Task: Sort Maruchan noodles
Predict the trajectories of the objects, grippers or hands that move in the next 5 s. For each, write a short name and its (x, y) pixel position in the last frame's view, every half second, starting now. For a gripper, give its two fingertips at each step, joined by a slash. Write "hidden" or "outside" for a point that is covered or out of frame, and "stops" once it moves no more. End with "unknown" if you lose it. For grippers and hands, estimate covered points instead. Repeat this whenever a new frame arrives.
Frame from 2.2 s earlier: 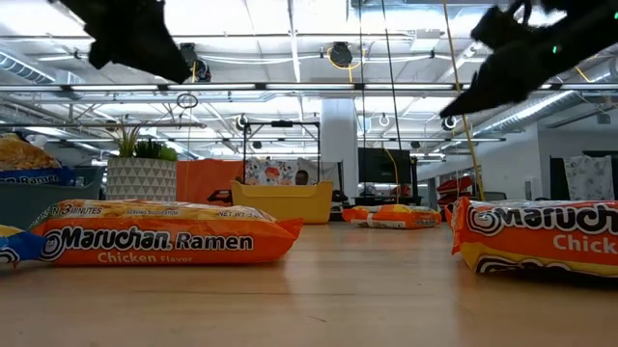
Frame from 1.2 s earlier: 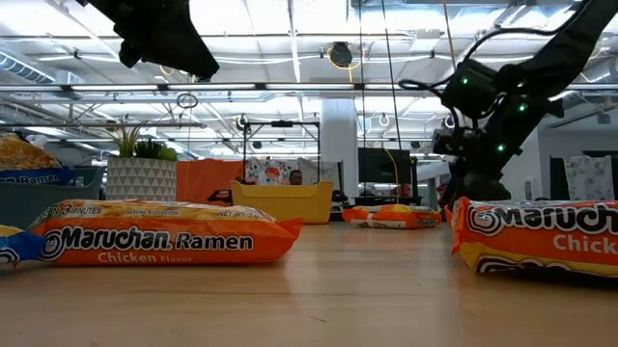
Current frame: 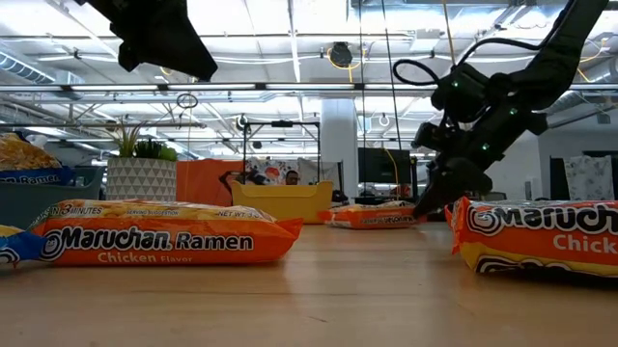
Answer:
orange chicken ramen packet: (372, 216) (360, 190) (363, 143) (330, 128) (296, 134) (287, 146) (286, 165) (290, 173) (296, 178) (301, 184) (301, 184)
robot's left gripper: (212, 78)/(217, 72) (236, 70)/(241, 66) (247, 84)/(252, 80) (264, 105)/(270, 100) (252, 94)/(256, 88) (246, 97)/(250, 91) (251, 103)/(255, 99) (263, 94)/(267, 89) stops
robot's right gripper: (417, 206)/(417, 206) (393, 168)/(393, 168) (374, 96)/(374, 96) (346, 76)/(346, 76) (307, 102)/(307, 102) (305, 108)/(305, 108) (304, 132)/(304, 132) (307, 142)/(307, 142) (311, 144)/(315, 145) (321, 126)/(324, 128) (372, 105)/(371, 111)

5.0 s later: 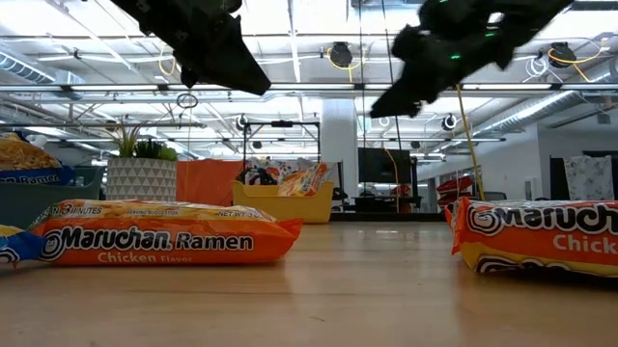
orange chicken ramen packet: (543, 237) (543, 237) (543, 237) (543, 237) (543, 237) (543, 237) (543, 237) (542, 237) (522, 236) (488, 222) (451, 200)
robot's left gripper: (266, 92)/(270, 88) (267, 94)/(271, 89) (256, 76)/(258, 68) (232, 51)/(230, 39) (228, 49)/(227, 35) (227, 47)/(225, 34) (233, 51)/(231, 38) (266, 61)/(267, 52) (275, 80)/(278, 74) (285, 89)/(289, 83) (321, 67)/(332, 46)
robot's right gripper: (372, 105)/(371, 111) (449, 110)/(442, 123) (487, 52)/(472, 74) (538, 39)/(511, 69) outside/(586, 65) outside outside outside (580, 238)/(577, 238) (438, 158)/(438, 158) (410, 126)/(410, 126)

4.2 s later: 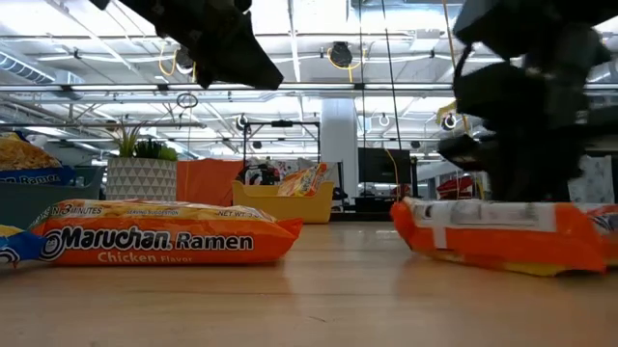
orange chicken ramen packet: (301, 184) (301, 184) (301, 184) (301, 184) (301, 184) (301, 184) (301, 184) (301, 184) (301, 184) (301, 184) (290, 199)
orange chicken ramen packet: (510, 235) (473, 213) (436, 191) (414, 177) (414, 177) (409, 172) (388, 143) (348, 90) (320, 114) (324, 126) (323, 146)
robot's left gripper: (278, 87)/(282, 81) (292, 78)/(296, 71) (338, 91)/(359, 65) (385, 127)/(421, 114) (391, 168)/(426, 155) (402, 168)/(421, 160) (401, 160)/(412, 157) (340, 84)/(347, 88) (300, 105)/(306, 112) (317, 121)/(324, 122) (319, 139)/(327, 143)
robot's right gripper: (504, 216)/(504, 216) (418, 129)/(418, 129) (410, 129)/(410, 129) (413, 133)/(413, 133) (420, 137)/(420, 137) (411, 126)/(411, 126) (415, 109)/(415, 108) (448, 44)/(449, 49) (459, 45)/(459, 50) stops

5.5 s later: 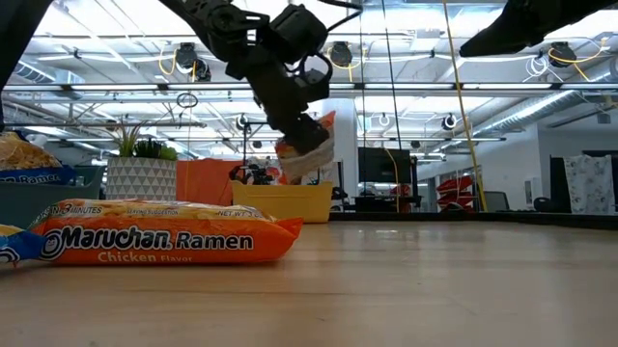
orange chicken ramen packet: (305, 148) (295, 158) (287, 166) (289, 174) (291, 182) (288, 189) (280, 194) stops
robot's left gripper: (303, 140)/(309, 147) (287, 148)/(287, 158) (286, 149)/(284, 163) (289, 156)/(295, 176) (284, 169)/(290, 183) (287, 173)/(289, 177) (272, 182)/(274, 186) (262, 179)/(272, 191) (283, 148)/(297, 155) (276, 118)/(285, 114) (233, 87)/(226, 66)
robot's right gripper: (461, 49)/(460, 53) (461, 49)/(460, 53) (461, 49)/(460, 53) (461, 51)/(461, 55) (468, 54)/(466, 63) (463, 69)/(462, 78) (450, 46)/(448, 53) (445, 31)/(443, 38) (454, 41)/(450, 55) (467, 40)/(455, 67) (417, 35)/(402, 71)

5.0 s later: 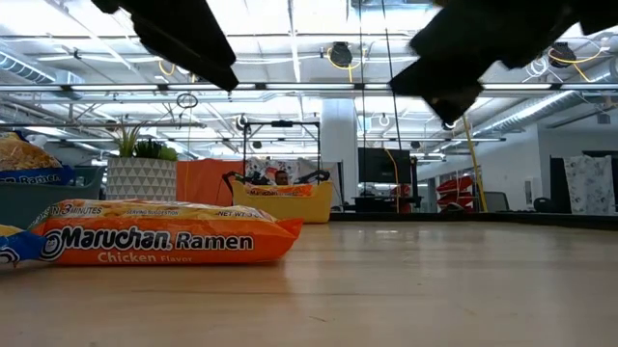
orange chicken ramen packet: (163, 232) (163, 232) (167, 232) (173, 232) (174, 232) (160, 231) (174, 228) (243, 184) (329, 120) (351, 113) (355, 118)
robot's left gripper: (233, 87)/(226, 66) (163, 48)/outside (151, 50)/outside (177, 100)/(160, 89) (216, 108)/(211, 103) (238, 127)/(239, 126) (239, 128)/(239, 128) (250, 114)/(253, 106) (321, 29)/outside (345, 24)/outside (362, 68)/(373, 32)
robot's right gripper: (417, 35)/(402, 71) (307, 126)/(307, 146) (299, 213)/(294, 212) (300, 217)/(286, 212) (294, 192)/(274, 194) (275, 242)/(256, 242) (268, 241)/(268, 241) (317, 157)/(317, 157) (365, 56)/(365, 56) (374, 49)/(374, 49) (396, 14)/(396, 14)

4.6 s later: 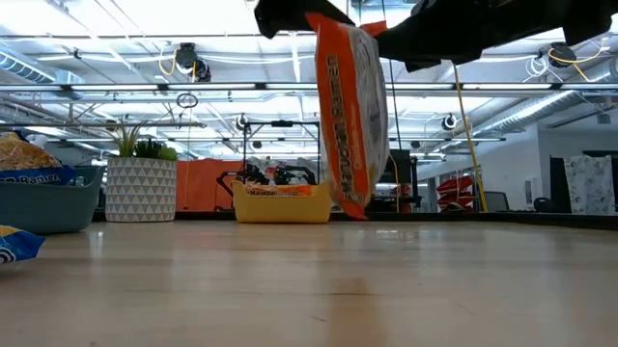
orange chicken ramen packet: (352, 114) (355, 120) (358, 125) (362, 132) (368, 142) (375, 152) (362, 154) (355, 145) (348, 143) (328, 131) (303, 130)
robot's left gripper: (350, 28)/outside (360, 79)/(372, 47) (372, 69)/(380, 41) (357, 88)/(374, 69) (361, 98)/(383, 77) (357, 96)/(388, 77) (340, 130)/(374, 124) (326, 151)/(355, 153) (336, 141)/(346, 144) (317, 122)/(325, 124) (291, 125)/(298, 129)
robot's right gripper: (373, 44)/(373, 44) (399, 5)/(399, 5) (381, 26)/(381, 26) (382, 86)/(382, 86) (393, 93)/(393, 93) (394, 96)/(394, 96) (382, 93)/(382, 93) (371, 89)/(371, 89) (366, 97)/(366, 97) (389, 74)/(390, 76) (422, 44)/(420, 51)

